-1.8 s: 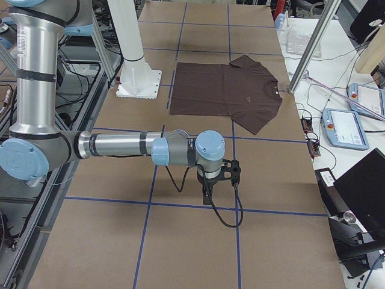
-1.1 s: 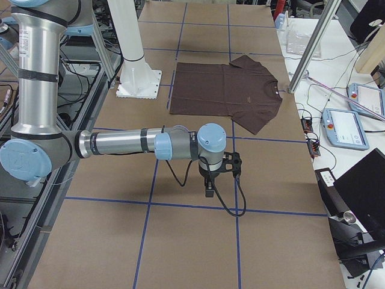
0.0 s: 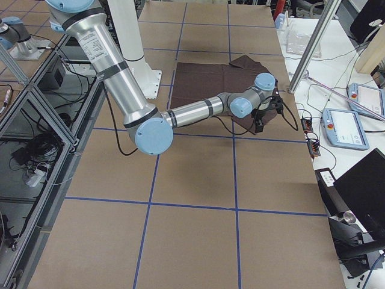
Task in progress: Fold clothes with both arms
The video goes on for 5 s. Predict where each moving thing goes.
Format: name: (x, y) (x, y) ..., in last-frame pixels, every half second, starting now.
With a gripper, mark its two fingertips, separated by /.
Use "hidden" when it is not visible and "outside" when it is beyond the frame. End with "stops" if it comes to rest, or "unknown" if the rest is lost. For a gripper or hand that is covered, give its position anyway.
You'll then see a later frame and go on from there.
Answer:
robot's right gripper: (252, 118)/(256, 132) (259, 121)/(264, 133) (254, 122)/(257, 134) (253, 125)/(256, 135) (255, 130)/(255, 131) (255, 129)/(256, 130) (254, 126)/(257, 136) (254, 126)/(257, 137) (254, 128)/(256, 136) (255, 131)/(255, 132) (258, 119)/(258, 119)

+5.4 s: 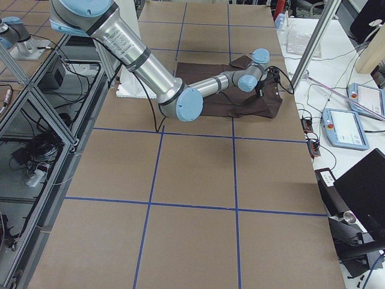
robot's left gripper: (235, 0)/(231, 5) (235, 0)/(231, 5) (237, 0)/(233, 5) (240, 17)/(239, 22) (249, 37)/(250, 42) (249, 49)/(250, 55) (247, 53)/(248, 58) (247, 53)/(248, 59) stops
robot's right gripper: (257, 97)/(258, 97) (254, 90)/(255, 92) (253, 82)/(255, 92) (246, 74)/(246, 85) (237, 80)/(237, 91) (233, 79)/(233, 90) stops

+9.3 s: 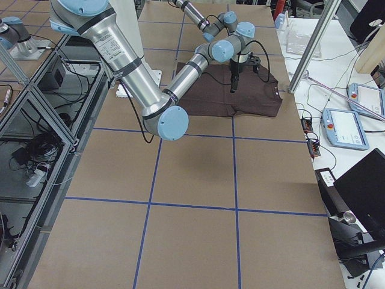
robot's left gripper: (245, 57)/(245, 57) (245, 57)/(245, 57) (246, 68)/(246, 69) (245, 77)/(246, 77) (247, 78)/(247, 78) (241, 71)/(243, 76) (225, 53)/(224, 58) (208, 46)/(206, 51) (205, 47)/(203, 52) stops
robot's right gripper: (232, 81)/(232, 92) (232, 81)/(232, 93) (231, 82)/(231, 93) (231, 87)/(232, 99) (231, 86)/(232, 99) (227, 82)/(226, 94) (201, 80)/(199, 91) (178, 86)/(175, 97) (170, 93)/(167, 104) (175, 99)/(172, 110) (178, 103)/(174, 114)

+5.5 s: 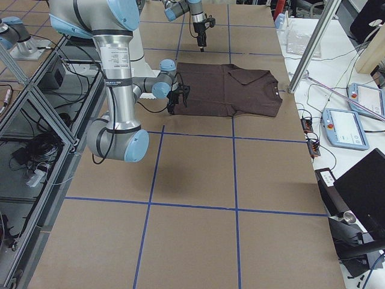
robot's left gripper: (205, 48)/(202, 53) (205, 47)/(202, 52) (205, 48)/(202, 52) (205, 48)/(202, 52) (205, 48)/(202, 52) (205, 48)/(202, 52) (205, 48)/(202, 52) (205, 48)/(203, 53) (204, 49)/(202, 53) (186, 59)/(187, 63) (178, 61)/(180, 68)
robot's right gripper: (177, 104)/(173, 114) (175, 108)/(173, 113) (174, 109)/(173, 112) (175, 106)/(171, 116) (175, 108)/(171, 118) (175, 107)/(171, 117) (174, 109)/(171, 116) (172, 112)/(172, 113) (173, 109)/(173, 110) (177, 100)/(177, 100) (179, 97)/(179, 98)

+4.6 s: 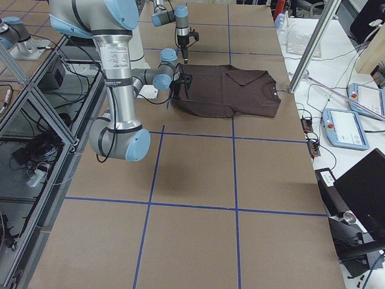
dark brown t-shirt: (225, 92) (225, 91) (226, 91) (226, 91) (226, 91) (225, 90) (223, 89) (217, 86) (208, 84) (205, 86) (212, 89)
robot's left gripper: (184, 59)/(186, 65) (178, 61)/(180, 68) (177, 61)/(179, 68) (176, 61)/(179, 68) (176, 62)/(178, 68) (176, 65)/(177, 67) (176, 65)/(176, 65) (173, 54)/(173, 54) (161, 43)/(161, 43) (164, 41)/(164, 41) (189, 41)/(189, 42)
robot's right gripper: (178, 99)/(177, 99) (179, 97)/(179, 97) (180, 95)/(180, 95) (181, 95)/(181, 95) (181, 95)/(181, 96) (181, 95)/(181, 96) (181, 95)/(181, 95) (174, 85)/(174, 86) (157, 74)/(156, 75) (166, 79)/(166, 79) (195, 85)/(195, 85)

